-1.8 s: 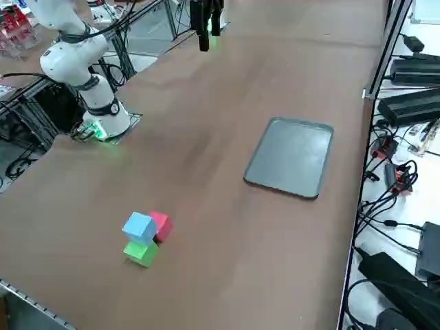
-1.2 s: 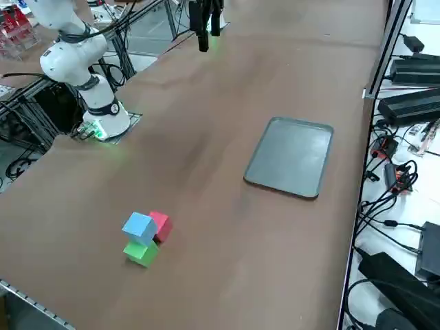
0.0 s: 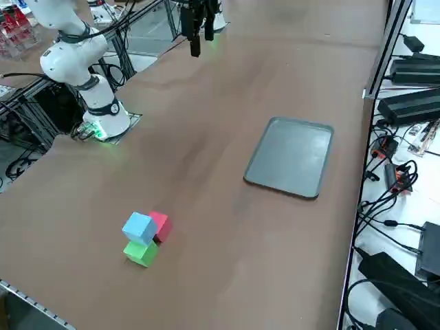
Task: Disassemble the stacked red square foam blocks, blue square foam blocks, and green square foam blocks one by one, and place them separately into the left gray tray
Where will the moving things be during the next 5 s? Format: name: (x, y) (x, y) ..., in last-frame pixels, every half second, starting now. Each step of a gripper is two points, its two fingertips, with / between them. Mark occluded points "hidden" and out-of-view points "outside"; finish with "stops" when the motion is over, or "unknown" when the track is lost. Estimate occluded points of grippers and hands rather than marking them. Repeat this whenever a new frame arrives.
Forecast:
blue foam block: (140, 229) (140, 229) (140, 229) (140, 229) (140, 229) (140, 229) (139, 229) (139, 229) (139, 227) (140, 220) (155, 203)
gripper: (195, 56)/(209, 41) (165, 73)/(186, 58) (137, 113)/(171, 107) (132, 164)/(167, 167) (135, 194)/(164, 201) (129, 205)/(156, 213) (124, 214)/(151, 223) (125, 219)/(151, 228) (125, 224)/(150, 233) (130, 226)/(150, 235) (134, 201)/(158, 202)

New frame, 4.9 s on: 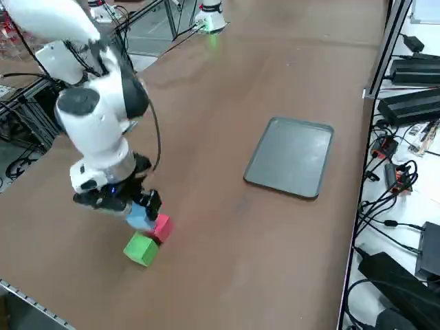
blue foam block: (141, 216) (198, 165) (236, 144) (253, 153) (271, 162) stops
gripper: (131, 213)/(153, 218) (177, 162)/(200, 153) (245, 143)/(257, 131) (267, 161)/(276, 149) (267, 170)/(276, 157) (265, 171)/(277, 155) (267, 147)/(280, 131) (229, 135)/(252, 121) (176, 180)/(209, 179) (155, 198)/(184, 208) (139, 210)/(164, 221)

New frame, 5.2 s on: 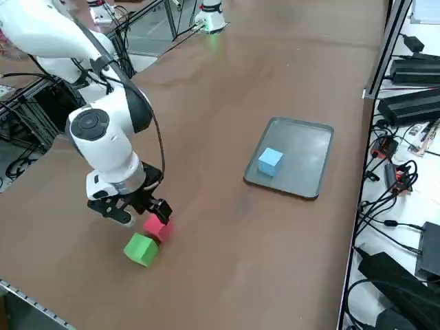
red foam block: (157, 226) (157, 226) (157, 227) (157, 227) (156, 228) (164, 216) (196, 168) (229, 129) (263, 119) (281, 117) (281, 125)
gripper: (142, 212)/(166, 222) (144, 212)/(168, 222) (145, 215)/(169, 225) (146, 219)/(168, 229) (149, 222)/(169, 231) (150, 223)/(168, 229) (160, 184)/(182, 178) (220, 133)/(234, 120) (265, 118)/(271, 105) (281, 131)/(288, 119) (277, 140)/(283, 129)

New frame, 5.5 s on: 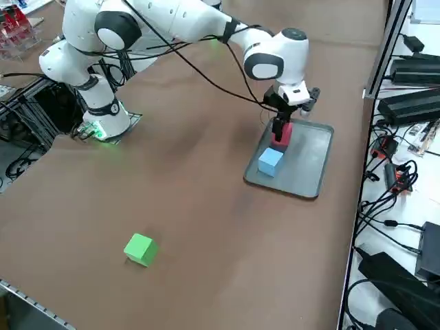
gripper: (278, 140)/(287, 126) (279, 130)/(288, 116) (264, 102)/(279, 89) (223, 115)/(249, 107) (160, 168)/(195, 163) (129, 223)/(162, 208) (134, 247)/(159, 223) (126, 260)/(147, 232) (129, 260)/(149, 233) stops

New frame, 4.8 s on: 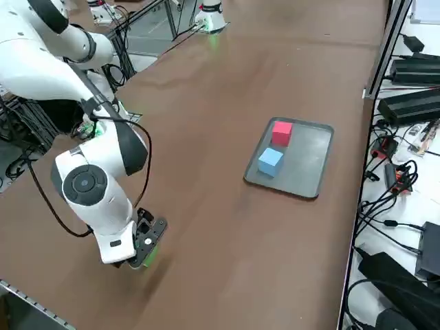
green foam block: (141, 250) (147, 241) (154, 232) (172, 216) (225, 179) (279, 142) (296, 138) (301, 146) (305, 152) stops
gripper: (129, 261)/(148, 234) (132, 263)/(151, 237) (136, 262)/(151, 241) (171, 215)/(181, 193) (245, 145)/(251, 128) (285, 141)/(289, 127) (298, 155)/(302, 141) (303, 159)/(309, 140) (299, 155)/(305, 138) (279, 127)/(287, 112) (250, 84)/(263, 69)

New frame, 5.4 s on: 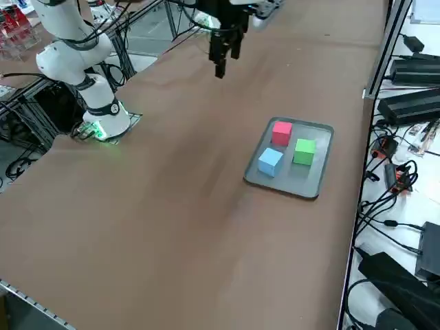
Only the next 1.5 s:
gripper: (219, 77)/(235, 58) (221, 74)/(236, 56) (220, 53)/(231, 38) (198, 56)/(211, 41)

